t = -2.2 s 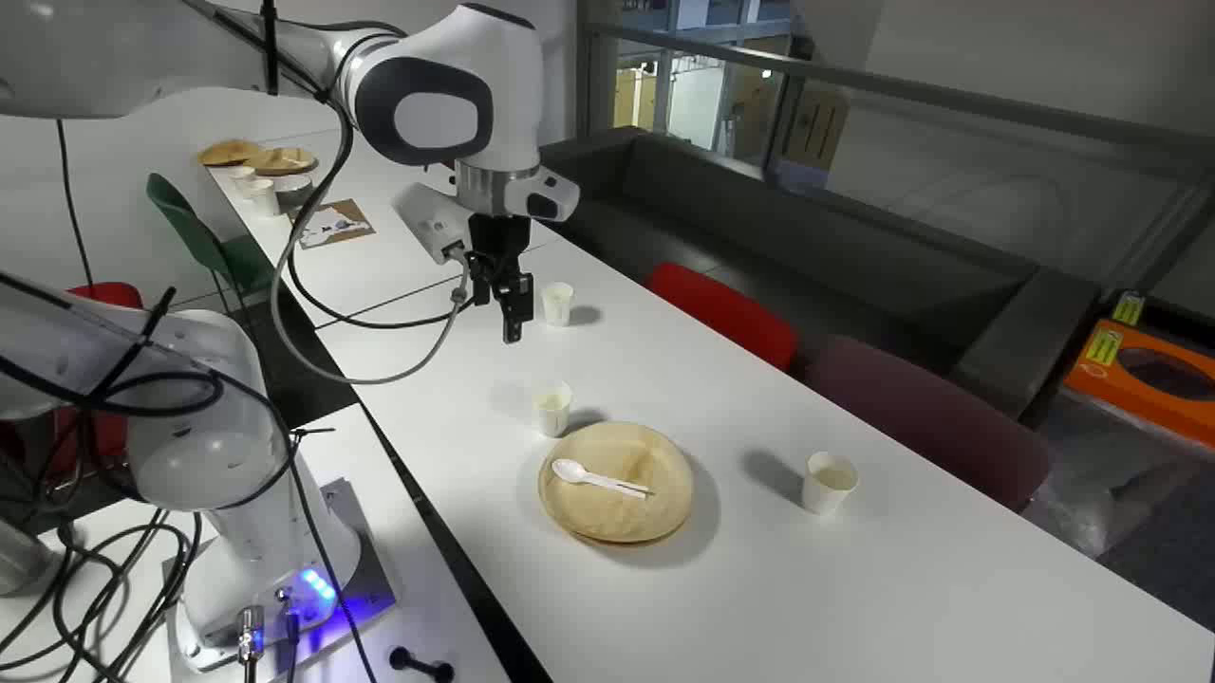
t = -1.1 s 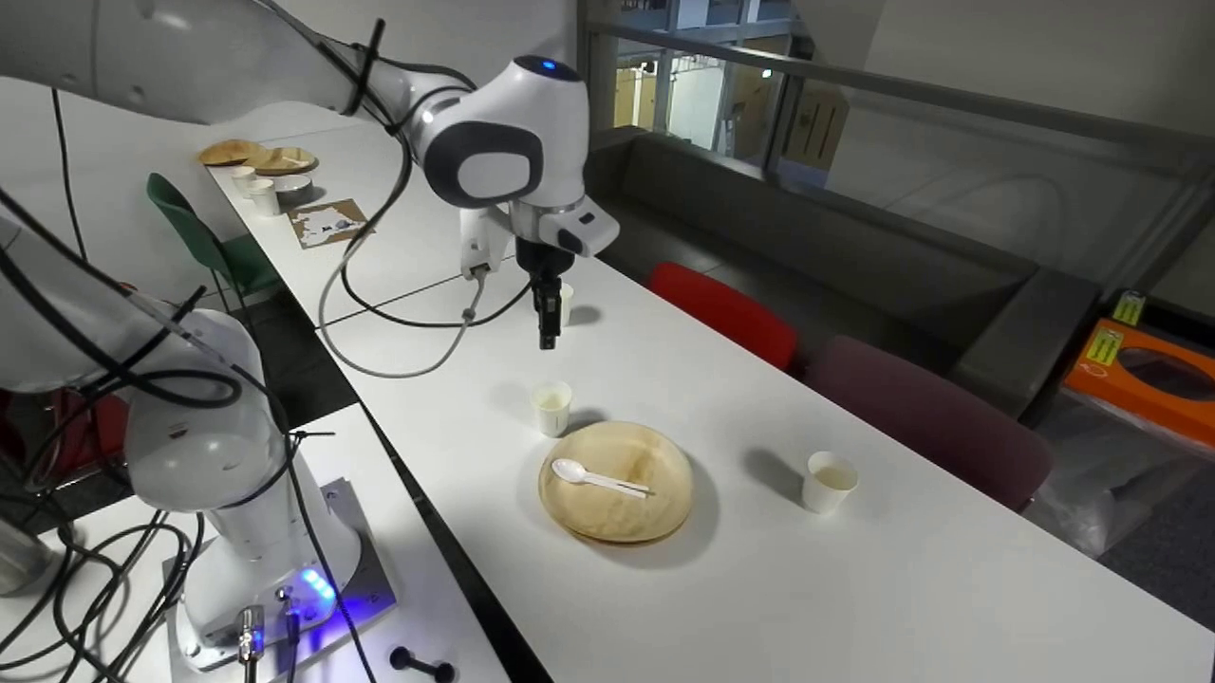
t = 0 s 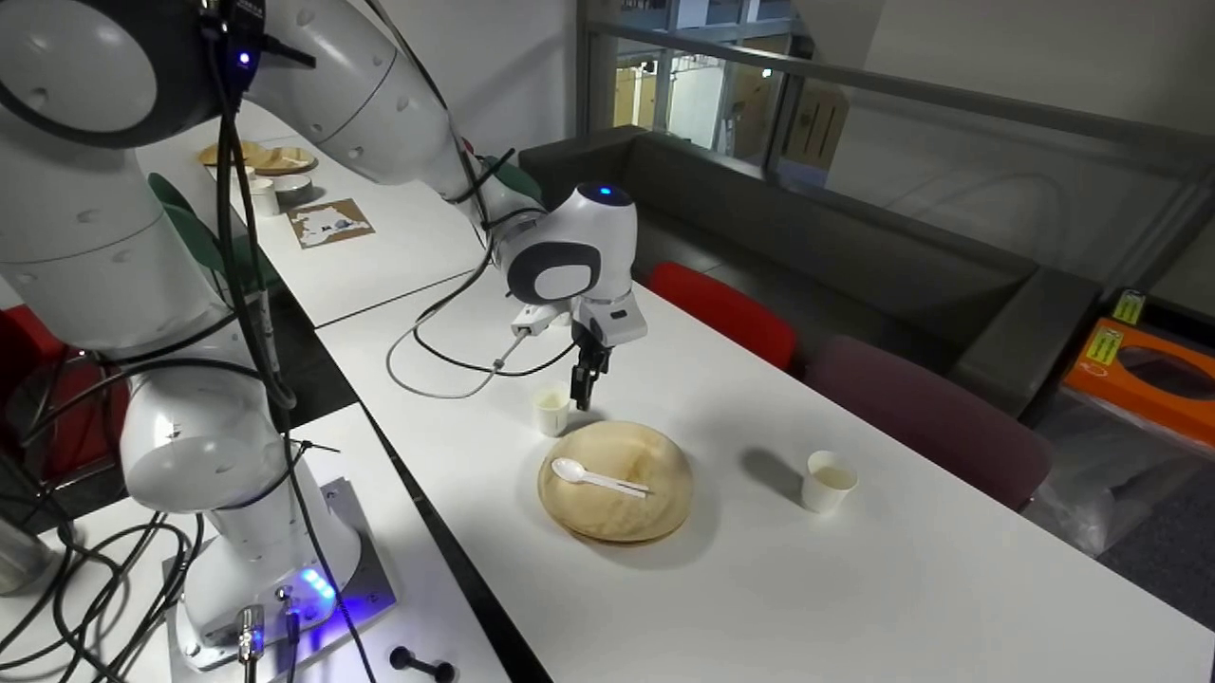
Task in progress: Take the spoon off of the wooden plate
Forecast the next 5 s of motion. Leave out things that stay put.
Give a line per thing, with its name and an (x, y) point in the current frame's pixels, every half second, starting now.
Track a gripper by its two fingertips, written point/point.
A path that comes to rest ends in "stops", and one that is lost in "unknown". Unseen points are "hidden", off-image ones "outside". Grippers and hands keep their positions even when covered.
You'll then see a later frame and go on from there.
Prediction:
gripper: (586, 409)/(602, 374) (590, 421)/(606, 387) (606, 457)/(621, 426) (611, 479)/(626, 448) (612, 486)/(628, 455) (608, 483)/(623, 453) (593, 481)/(610, 450) (596, 486)/(615, 455) (607, 486)/(624, 453) (610, 497)/(625, 460) (607, 499)/(621, 462)

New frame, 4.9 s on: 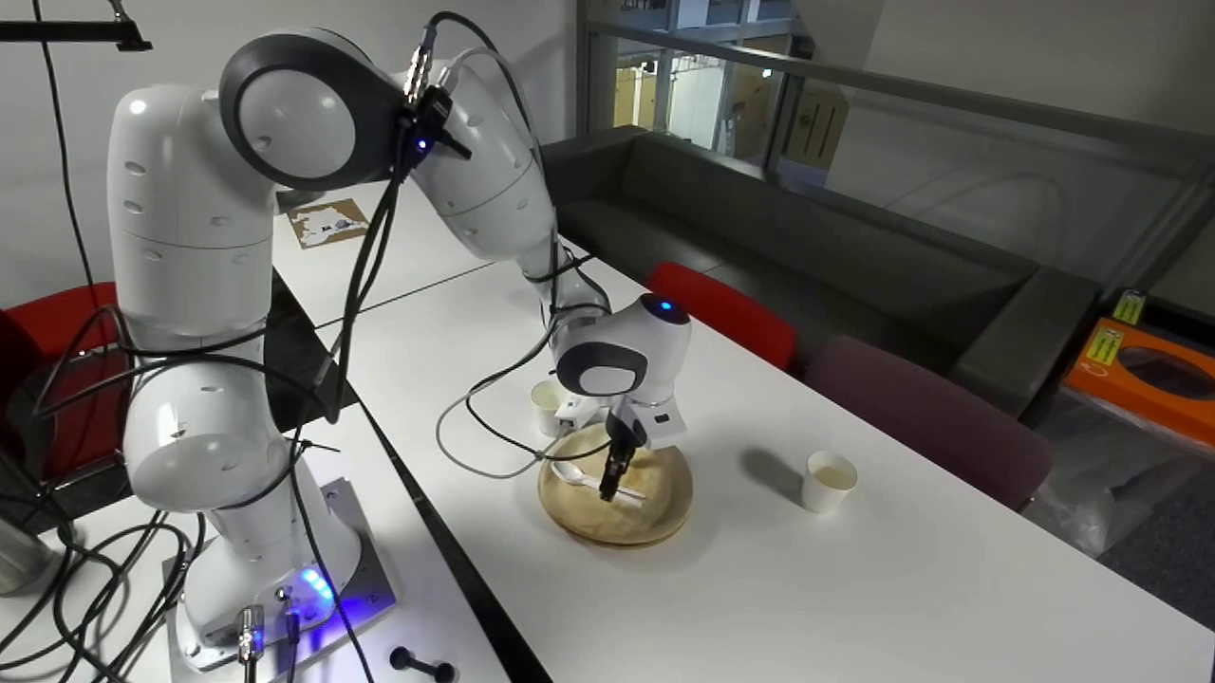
gripper: (608, 499)/(622, 462) (606, 498)/(618, 468) (610, 490)/(613, 481) (610, 489)/(613, 482) (613, 482)/(614, 479) (626, 475)/(627, 472) (625, 475)/(627, 471) (616, 474)/(618, 470) (608, 485)/(609, 481) (604, 492)/(612, 470) (601, 492)/(609, 465)

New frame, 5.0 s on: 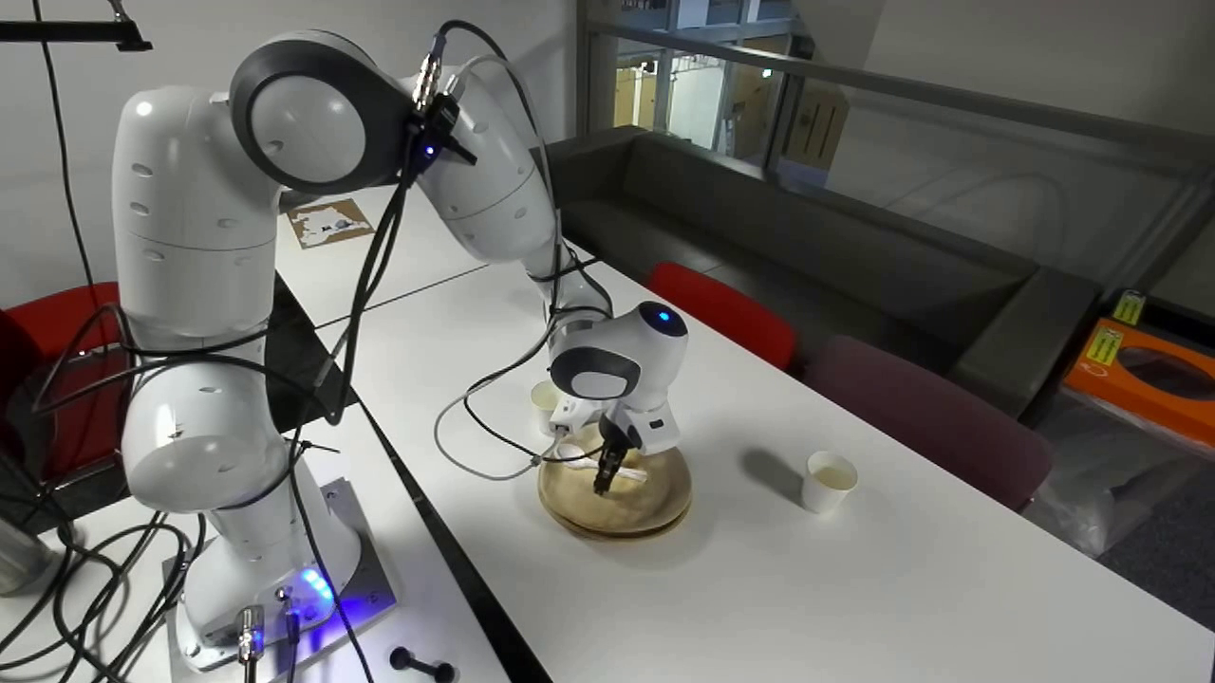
white plastic spoon: (596, 465) (592, 465) (590, 469) (590, 472) (594, 467) (597, 464) (614, 453) (670, 444) (737, 491) (769, 541) (767, 540)
gripper: (601, 492)/(609, 465) (597, 488)/(604, 460) (595, 488)/(601, 463) (596, 483)/(599, 467) (597, 476)/(598, 472) (600, 473)/(600, 469) (617, 459)/(618, 455) (672, 455)/(674, 451) (735, 497)/(739, 493) (765, 560)/(769, 557) (764, 548)/(767, 545)

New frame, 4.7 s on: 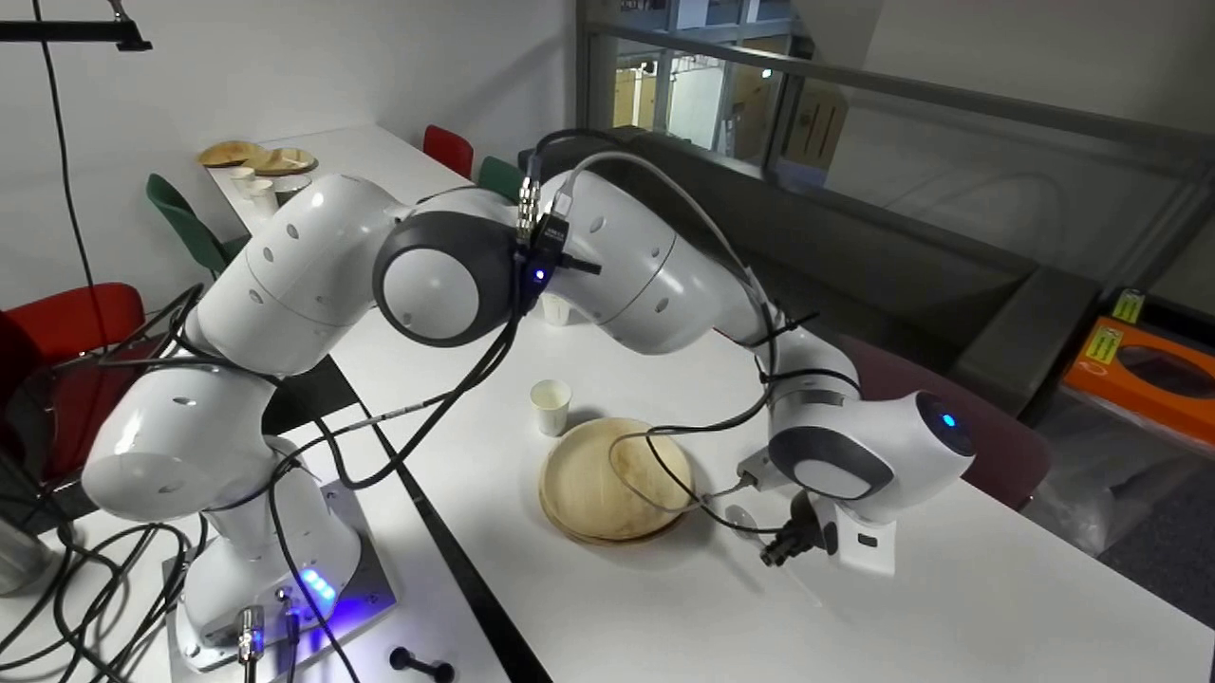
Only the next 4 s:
gripper: (766, 563)/(770, 560) (761, 543)/(764, 539) (752, 542)/(755, 539) (760, 551)/(762, 548) (758, 559)/(765, 549) (758, 560)/(777, 534) (769, 512)/(782, 471) (768, 459)/(758, 410) (691, 378)/(665, 340)

